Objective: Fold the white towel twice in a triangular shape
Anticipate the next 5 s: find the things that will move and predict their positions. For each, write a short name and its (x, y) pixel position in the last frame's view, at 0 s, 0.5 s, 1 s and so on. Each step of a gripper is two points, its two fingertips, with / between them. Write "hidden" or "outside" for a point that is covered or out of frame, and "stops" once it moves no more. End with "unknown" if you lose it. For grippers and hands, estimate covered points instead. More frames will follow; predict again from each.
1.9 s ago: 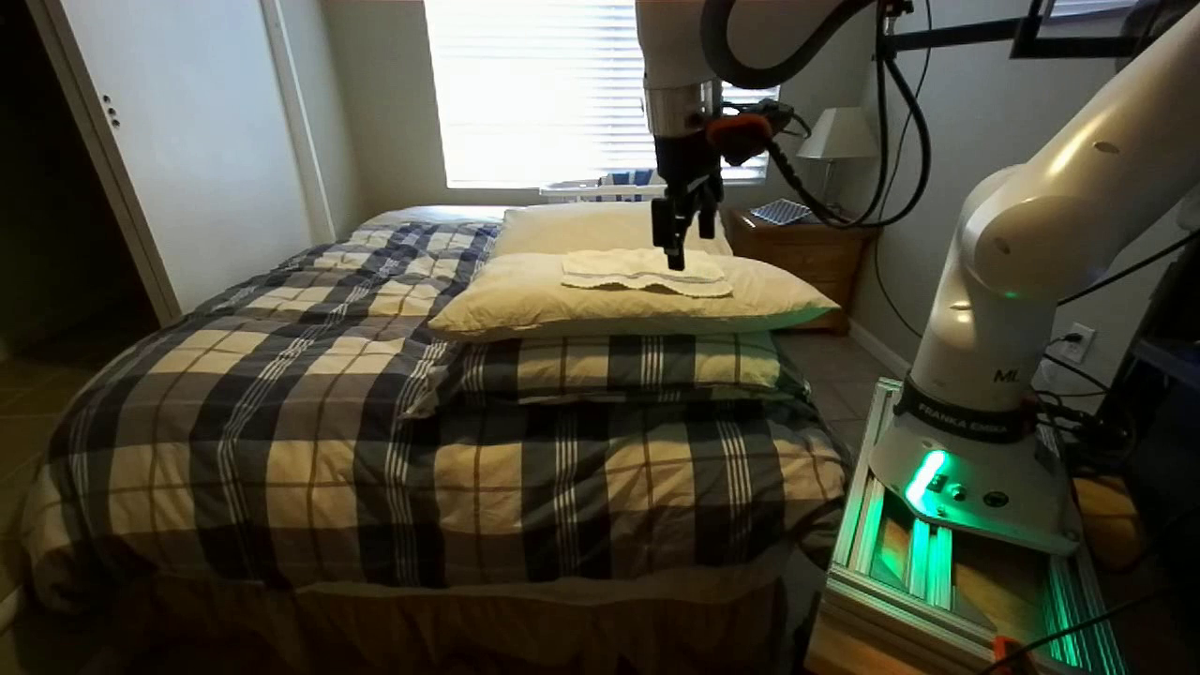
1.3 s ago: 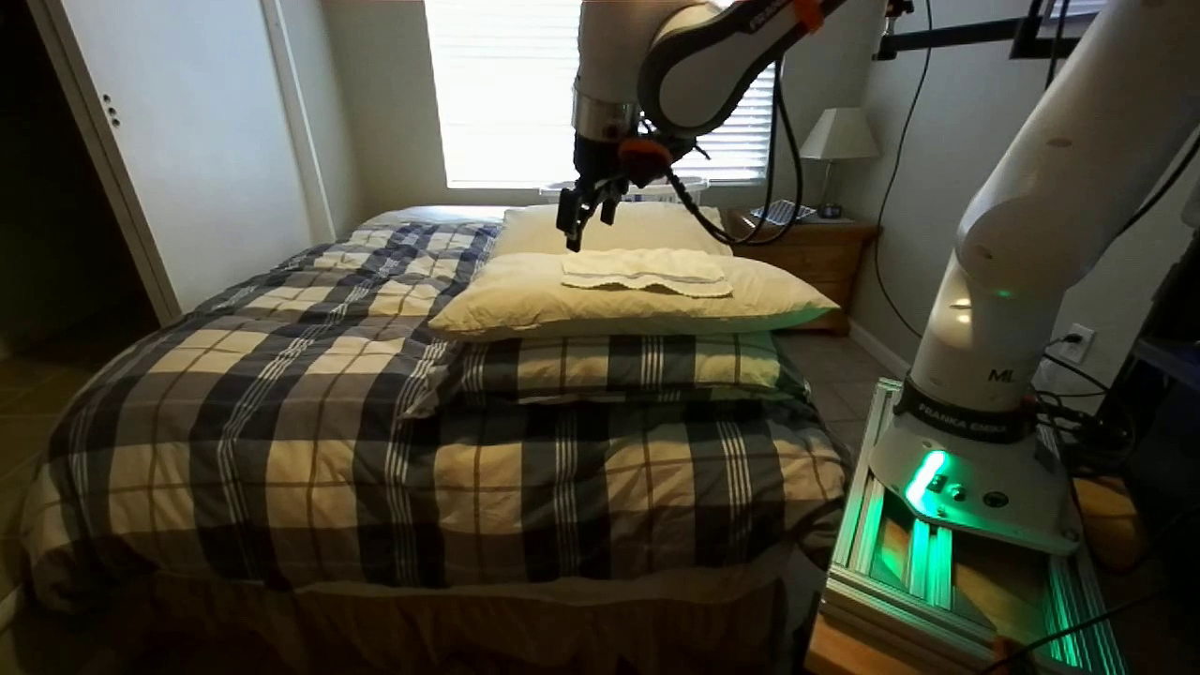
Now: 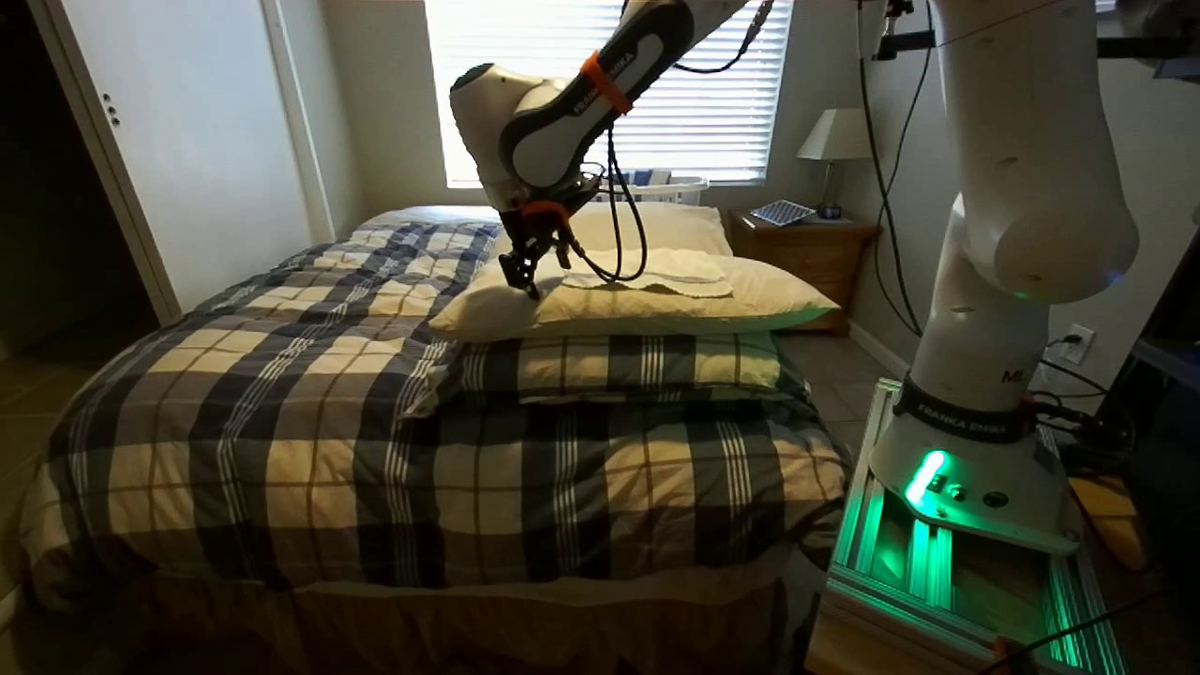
gripper: (565, 267)/(537, 295) (585, 256)/(554, 286) (588, 267)/(564, 291) (582, 275)/(574, 282) (593, 258)/(591, 260) (602, 252)/(599, 254) (618, 246)/(616, 247) (641, 225)/(639, 226) (664, 228)/(662, 230) (670, 226)/(669, 228) (679, 232)/(677, 233)

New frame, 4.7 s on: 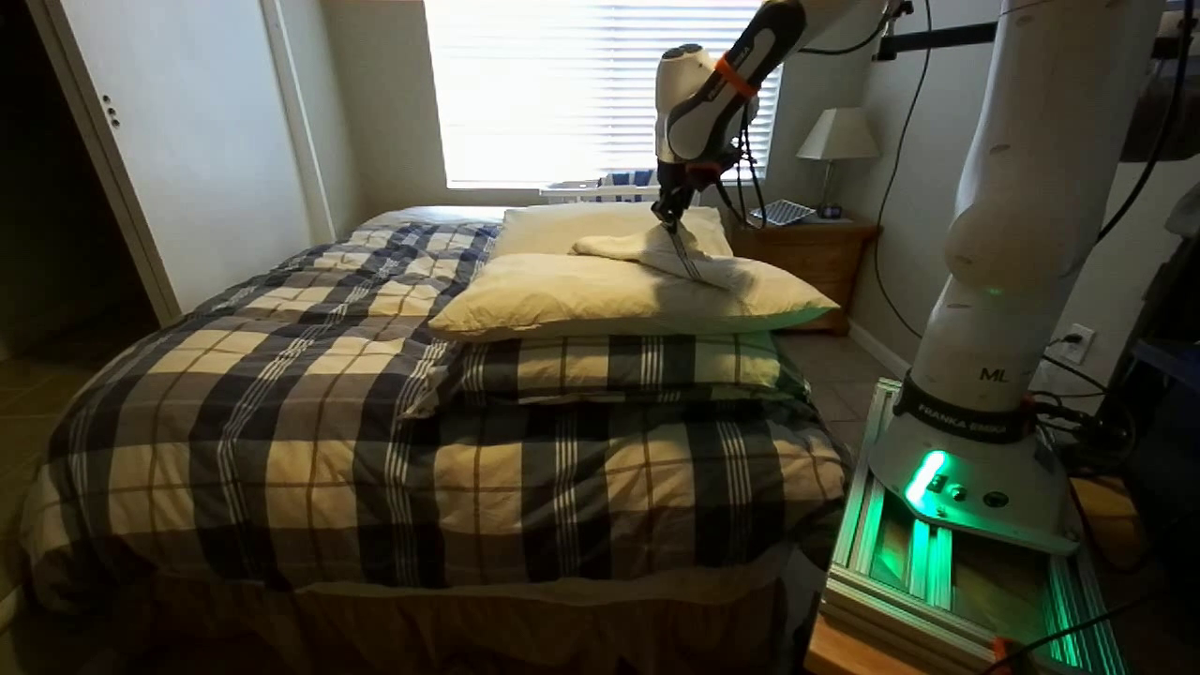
gripper: (674, 229)/(672, 230) (677, 231)/(675, 232) (675, 227)/(673, 229) (676, 224)/(668, 233) (684, 207)/(665, 226) (704, 200)/(678, 217) (723, 221)/(692, 237) (739, 249)/(706, 266) (729, 261)/(706, 271) (713, 258)/(710, 259) (693, 224)/(691, 225)

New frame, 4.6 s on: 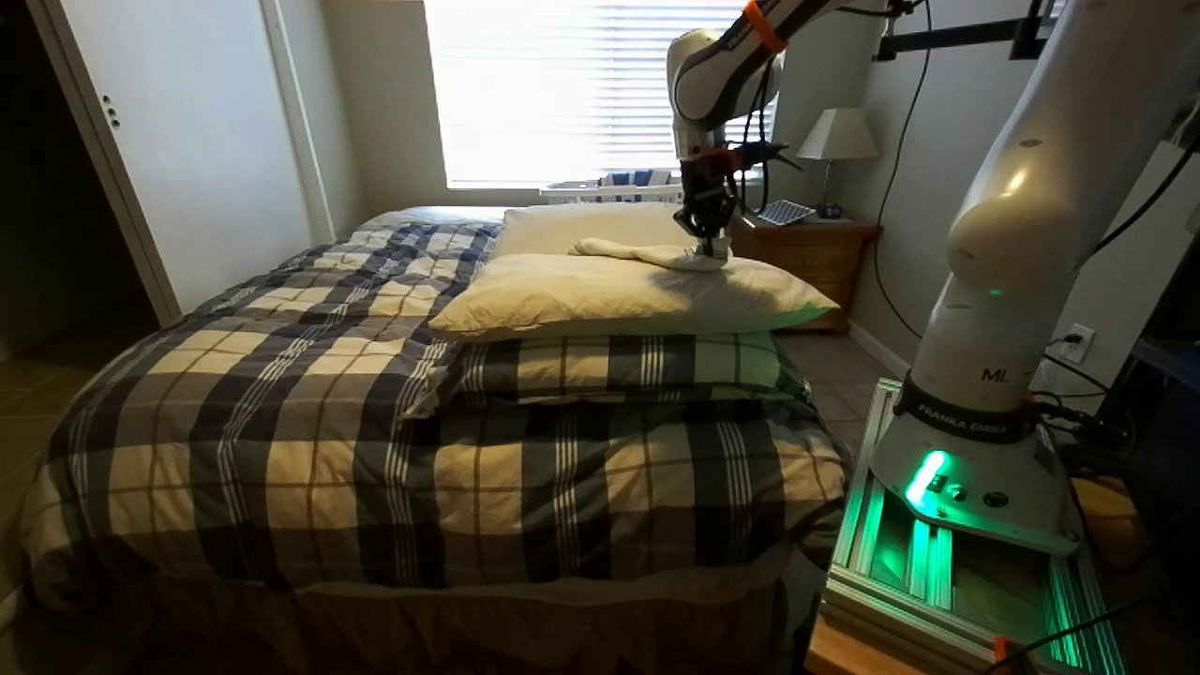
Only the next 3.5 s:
white towel: (656, 253) (658, 243) (649, 238) (641, 238) (634, 239) stops
gripper: (712, 252)/(710, 253) (685, 220)/(684, 220) (656, 211)/(654, 211) (630, 208)/(628, 208) (616, 207)/(610, 209) (626, 197)/(603, 202) (652, 169)/(618, 177) (693, 131)/(654, 144)

